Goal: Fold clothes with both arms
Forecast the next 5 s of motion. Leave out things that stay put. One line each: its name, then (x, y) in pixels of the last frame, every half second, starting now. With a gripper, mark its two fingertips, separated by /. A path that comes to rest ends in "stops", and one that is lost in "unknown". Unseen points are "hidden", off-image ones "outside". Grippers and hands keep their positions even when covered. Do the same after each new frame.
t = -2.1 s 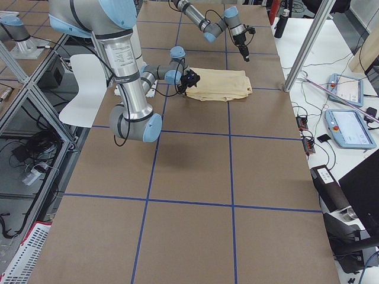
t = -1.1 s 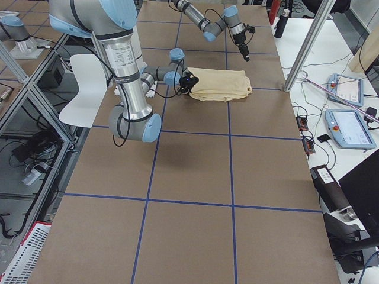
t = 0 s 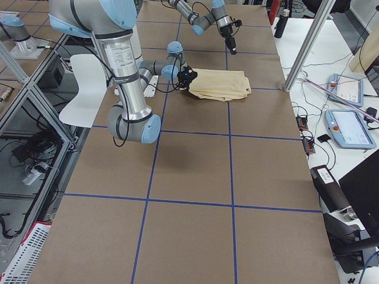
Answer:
robot's left gripper: (233, 55)/(235, 55) (206, 59)/(208, 59) (193, 66)/(197, 66) (190, 67)/(193, 67) (189, 68)/(192, 69) (187, 70)/(189, 70) (187, 70)/(187, 70) (184, 66)/(185, 66) (185, 57)/(185, 57) (212, 58)/(212, 58) (234, 62)/(234, 62)
robot's right gripper: (188, 90)/(188, 90) (188, 89)/(188, 89) (188, 89)/(188, 89) (188, 89)/(188, 89) (188, 89)/(188, 89) (188, 89)/(188, 89) (188, 89)/(188, 89) (187, 87)/(187, 87) (195, 79)/(194, 80) (218, 83)/(217, 83) (233, 88)/(232, 88)

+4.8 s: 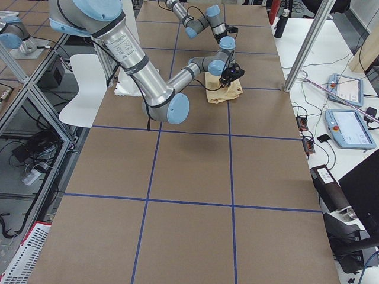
robot's left gripper: (229, 61)/(229, 61) (242, 63)/(242, 63) (243, 59)/(247, 60) (242, 47)/(244, 48) (241, 26)/(240, 28) (241, 1)/(239, 3) outside outside outside outside/(225, 1) outside/(224, 2)
robot's right gripper: (228, 86)/(228, 86) (247, 91)/(245, 93) (259, 85)/(251, 94) (262, 89)/(254, 99) (264, 116)/(261, 130) (261, 158)/(264, 177) (255, 158)/(259, 179) (251, 153)/(255, 173) (244, 151)/(249, 170) (241, 151)/(246, 170) (238, 150)/(243, 169)

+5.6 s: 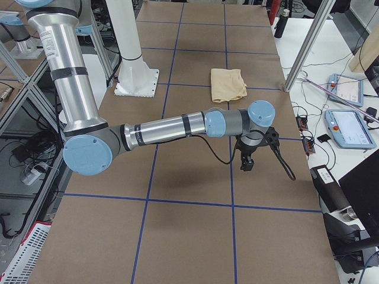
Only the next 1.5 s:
robot's right gripper: (238, 149)/(243, 168) (238, 149)/(243, 168) (233, 150)/(238, 168) (228, 153)/(232, 172)

